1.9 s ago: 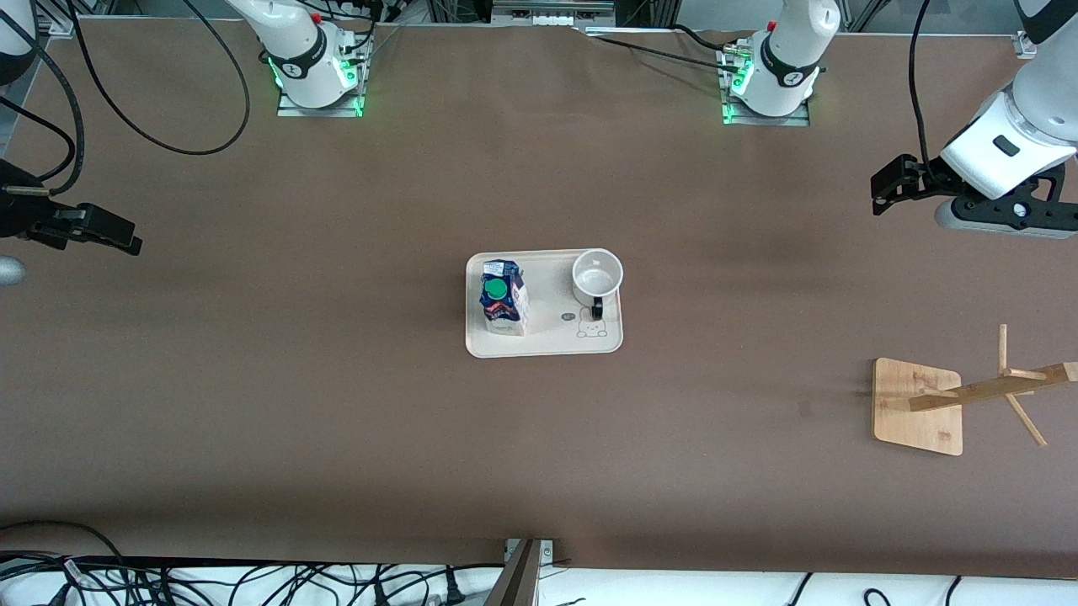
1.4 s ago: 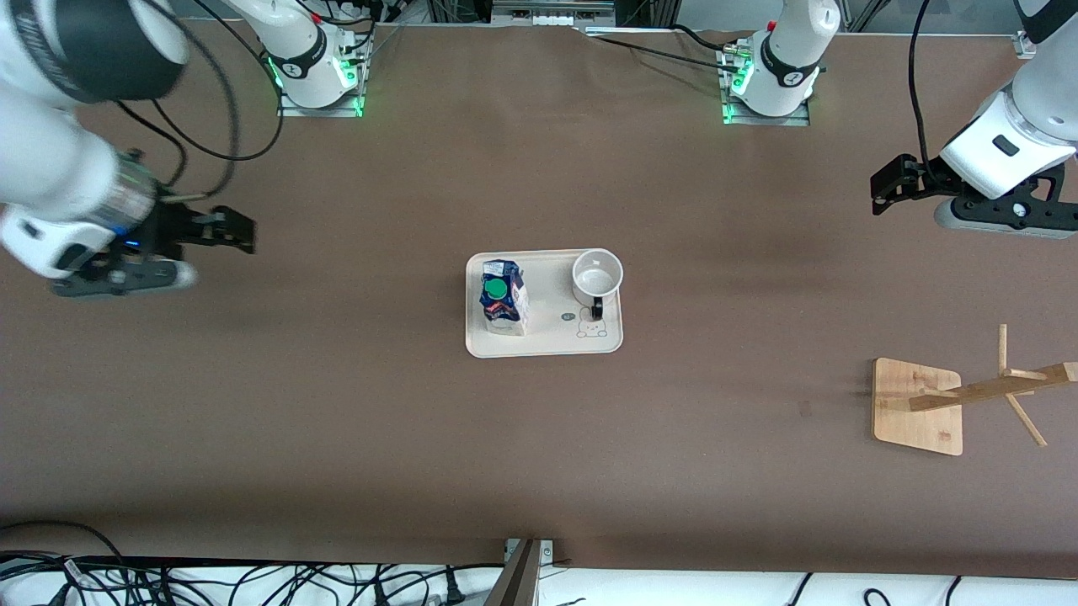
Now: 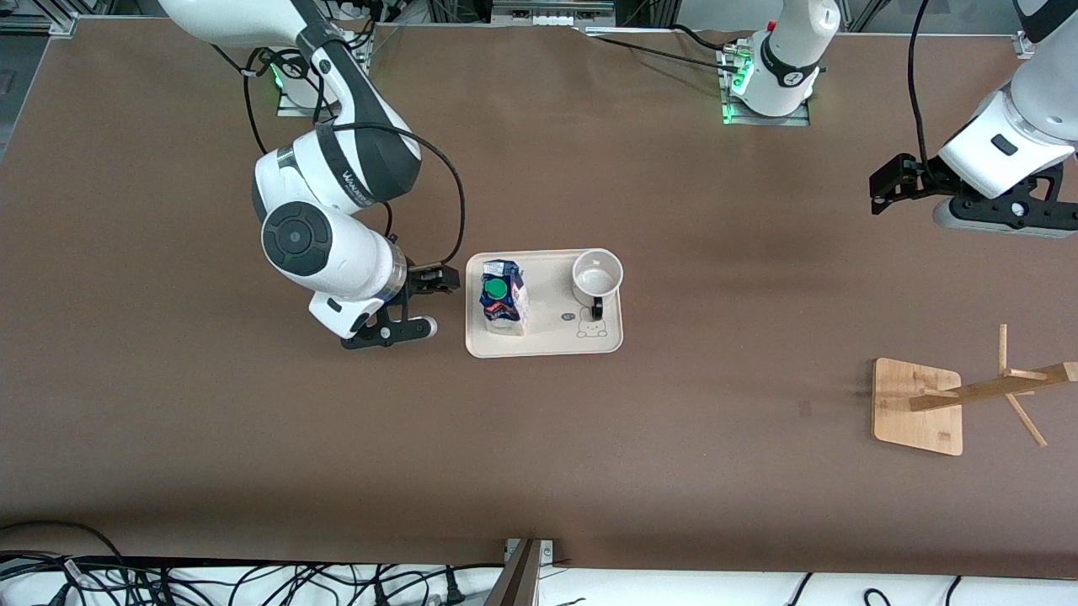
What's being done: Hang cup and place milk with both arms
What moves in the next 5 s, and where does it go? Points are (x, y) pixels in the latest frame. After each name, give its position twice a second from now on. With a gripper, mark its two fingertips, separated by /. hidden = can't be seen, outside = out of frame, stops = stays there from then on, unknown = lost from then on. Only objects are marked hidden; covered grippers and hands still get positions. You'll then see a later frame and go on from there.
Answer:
blue and white milk carton: (502, 296) (502, 296) (502, 296) (502, 296) (501, 297) (501, 298) (461, 293) (385, 285) (310, 276) (263, 274) (250, 281)
robot's left gripper: (876, 209)/(946, 216) (875, 208)/(945, 215) (875, 208)/(945, 215) (875, 208)/(945, 215) (875, 207)/(945, 214) (874, 208)/(944, 214) (872, 208)/(942, 215) (870, 207)/(939, 215) (869, 207)/(938, 214) (835, 197)/(905, 204) (770, 212)/(834, 224)
robot's right gripper: (397, 297)/(449, 289) (439, 283)/(491, 284) (481, 264)/(533, 265) (470, 284)/(520, 284) (470, 287)/(519, 287) (478, 289)/(514, 289) (489, 290)/(507, 290) (474, 258)/(495, 258) (307, 245)/(332, 244) (203, 252)/(228, 252) (192, 261)/(215, 262)

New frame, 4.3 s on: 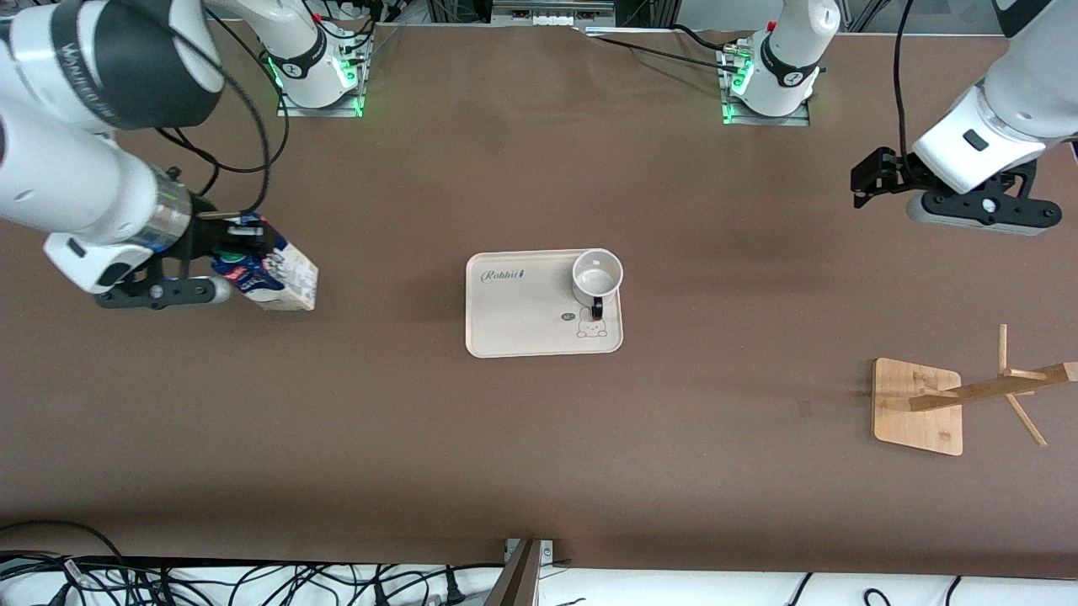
blue and white milk carton: (269, 271) (256, 278) (243, 285) (241, 288) stops
white smiley cup with black handle: (596, 278) (596, 278) (596, 278) (596, 278) (596, 278) (597, 278) (601, 281) (642, 296) (751, 329) (856, 340) (934, 322)
robot's left gripper: (856, 202)/(926, 210) (815, 198)/(884, 206) (729, 227)/(788, 240) (630, 268)/(683, 271) (566, 278)/(615, 276) (559, 275)/(600, 276) (577, 280)/(582, 280) (593, 296)/(596, 296) (715, 326)/(718, 326) (846, 336)/(850, 336) (913, 318)/(917, 317)
robot's right gripper: (235, 253)/(260, 252) (195, 250)/(219, 252) (203, 278)/(225, 279) (219, 287)/(240, 288) (223, 293)/(244, 294) (200, 286)/(248, 288) (127, 241)/(181, 245) (93, 219)/(155, 221) (62, 217)/(131, 224) (26, 253)/(98, 263) (46, 251)/(112, 260)

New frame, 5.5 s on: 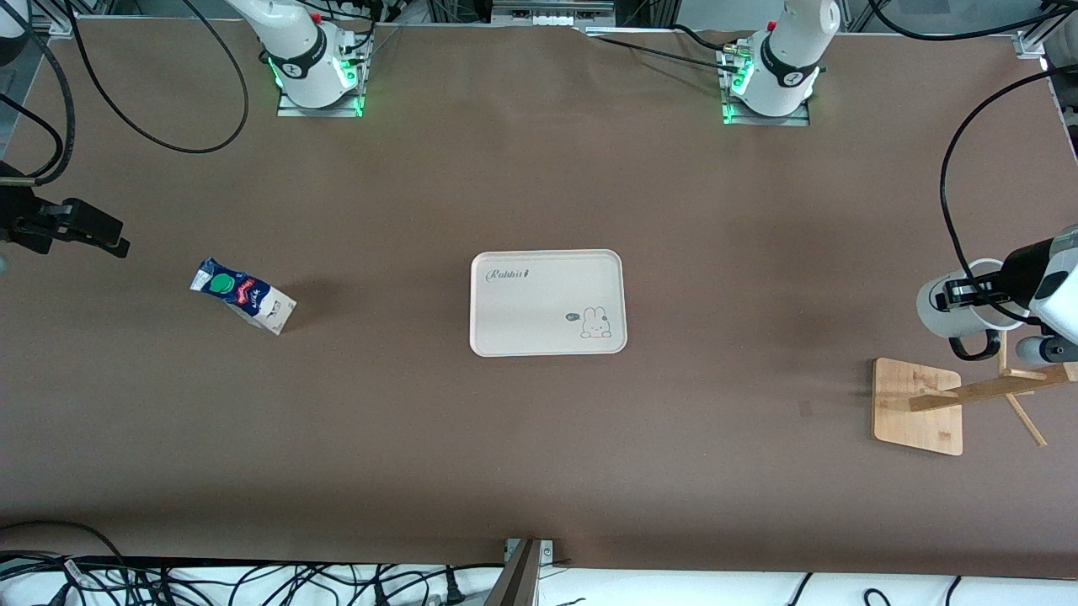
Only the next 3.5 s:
white smiley cup with black handle: (962, 305) (973, 323) (982, 344) (996, 380) (1008, 412) (986, 370) (985, 379) (987, 387)
robot's left gripper: (940, 303)/(943, 302) (950, 318)/(954, 318) (957, 339)/(961, 339) (994, 335)/(997, 335) (970, 318)/(996, 315) (918, 290)/(983, 291) (891, 278)/(959, 281) (890, 277)/(960, 277)
robot's right gripper: (52, 247)/(122, 251) (104, 239)/(176, 229) (139, 175)/(212, 167) (103, 161)/(181, 159) (90, 198)/(169, 196) (65, 210)/(134, 222) (60, 226)/(129, 235) (48, 228)/(116, 237)

